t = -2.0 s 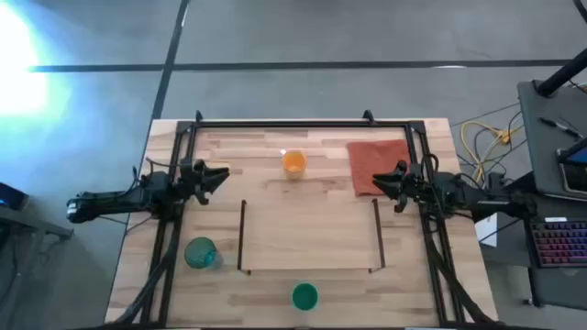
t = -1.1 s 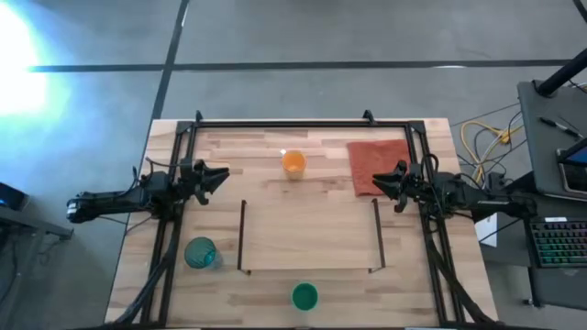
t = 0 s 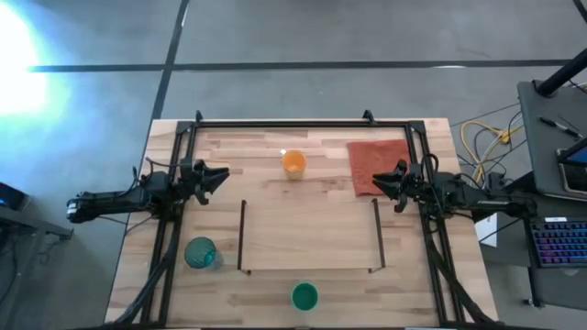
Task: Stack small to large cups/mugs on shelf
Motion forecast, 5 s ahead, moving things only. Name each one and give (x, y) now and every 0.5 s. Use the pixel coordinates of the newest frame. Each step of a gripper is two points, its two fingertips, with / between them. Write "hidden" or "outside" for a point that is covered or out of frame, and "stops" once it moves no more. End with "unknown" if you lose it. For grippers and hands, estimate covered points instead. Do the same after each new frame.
robot's left gripper: (228, 170)/(228, 173) (228, 170)/(228, 173) (212, 154)/(210, 156) (205, 145)/(203, 146) (208, 146)/(206, 147) (223, 159)/(222, 161) (227, 165)/(226, 167) (231, 170)/(231, 172) stops
robot's right gripper: (372, 179)/(373, 175) (382, 163)/(381, 161) (406, 127)/(404, 126) (365, 108)/(367, 106) (334, 129)/(339, 128) (308, 145)/(316, 142) (298, 159)/(308, 155) (300, 159)/(309, 154) (300, 160)/(310, 154) (306, 156)/(307, 155) (302, 154)/(302, 153)

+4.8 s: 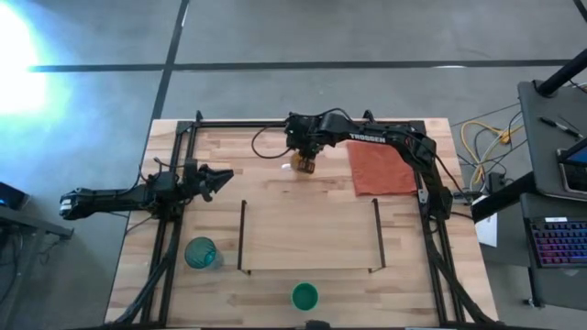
white mug with orange interior: (301, 164) (299, 167) (296, 170) (296, 170) (297, 170) (299, 169) (304, 163) (310, 165) (316, 168) (344, 199) (353, 225)
robot's right gripper: (303, 152)/(303, 151) (299, 160)/(299, 157) (296, 148)/(302, 139) (307, 163)/(318, 161) (304, 172)/(315, 171) (311, 169)/(314, 168) (314, 161)/(314, 161) (320, 148)/(320, 148) (322, 158)/(322, 158) (353, 191)/(353, 191) (364, 217)/(365, 216)

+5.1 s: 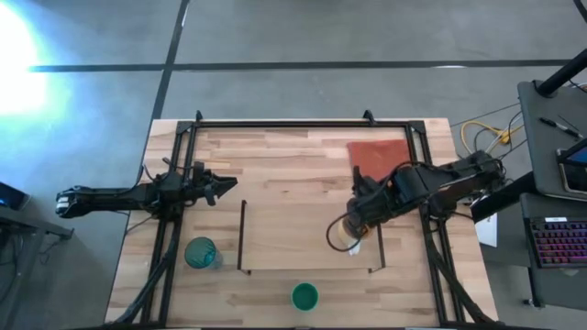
robot's left gripper: (237, 179)/(238, 181) (237, 177)/(238, 180) (236, 176)/(237, 178) (227, 160)/(227, 164) (225, 155)/(224, 161) (233, 174)/(230, 179) (238, 185)/(235, 189) (233, 205)/(230, 210) (226, 209)/(223, 214) stops
robot's right gripper: (365, 219)/(365, 218) (368, 221)/(368, 221) (362, 221)/(368, 216) (355, 187)/(361, 182) (328, 199)/(332, 194) (315, 248)/(319, 243) (340, 317)/(345, 313) (326, 317)/(332, 315) (310, 299)/(322, 299) stops

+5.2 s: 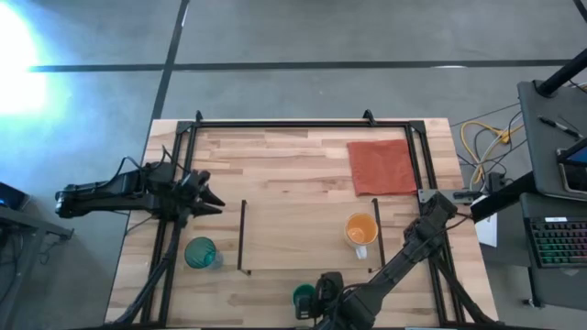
green plastic cup: (305, 298) (306, 302) (307, 306) (313, 273) (311, 236) (314, 234) (313, 229) stops
robot's left gripper: (226, 205)/(224, 211) (227, 202)/(225, 207) (227, 201)/(226, 207) (227, 203)/(225, 208) (222, 192)/(219, 197) (248, 200)/(245, 206) (286, 219)/(283, 225) (299, 228)/(297, 234) (302, 226)/(300, 232) (299, 227)/(298, 233) (285, 218)/(283, 225)
robot's right gripper: (312, 302)/(321, 302) (318, 300)/(318, 300) (319, 302)/(319, 302) (332, 268)/(332, 268) (322, 220)/(322, 220) (322, 219)/(322, 219) (321, 215)/(321, 215) (319, 217)/(319, 217) (314, 218)/(316, 216) (310, 216)/(316, 209) (309, 204)/(314, 196)

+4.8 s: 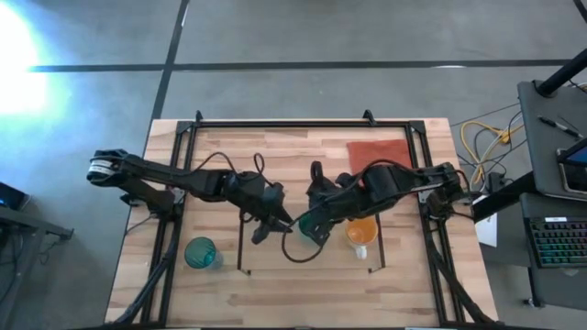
translucent teal tumbler: (203, 254) (203, 254) (203, 254) (203, 254) (203, 254) (203, 251) (203, 249) (211, 247) (242, 236) (253, 235) (257, 235)
robot's left gripper: (296, 223)/(294, 229) (252, 205)/(250, 212) (203, 215)/(202, 221) (197, 227)/(197, 234) (201, 236)/(199, 242) (206, 241)/(205, 247) (215, 241)/(215, 241) (215, 233)/(215, 233) (246, 222)/(246, 222) (260, 220)/(260, 220) (266, 219)/(266, 221)
robot's right gripper: (312, 215)/(317, 207) (309, 197)/(314, 190) (313, 198)/(319, 190) (314, 205)/(320, 198) (315, 209)/(321, 202) (315, 209)/(321, 202) (317, 210)/(323, 203) (323, 208)/(329, 202) (321, 207)/(325, 202) (309, 213)/(309, 212) (306, 224)/(306, 223)

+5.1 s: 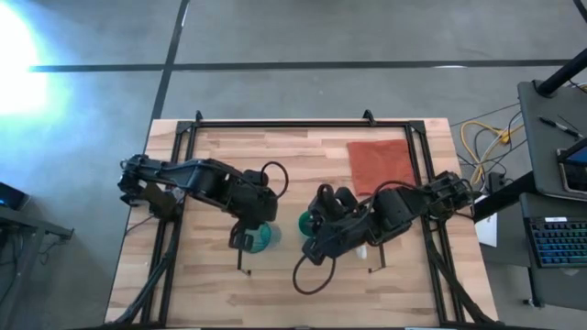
robot's left gripper: (267, 218)/(266, 222) (270, 213)/(269, 218) (270, 213)/(269, 217) (268, 207)/(267, 212) (237, 179)/(235, 184) (211, 254)/(205, 260) (158, 204)/(152, 209) (179, 162)/(177, 166) (189, 167)/(189, 170) (202, 169)/(203, 171) (214, 182)/(213, 185)
robot's right gripper: (306, 224)/(306, 223) (306, 223)/(306, 223) (307, 224)/(307, 224) (309, 215)/(309, 215) (335, 213)/(335, 213) (311, 328)/(311, 328) (351, 247)/(351, 246) (387, 188)/(386, 187) (391, 183)/(391, 183) (384, 189)/(384, 189) (386, 183)/(386, 183)

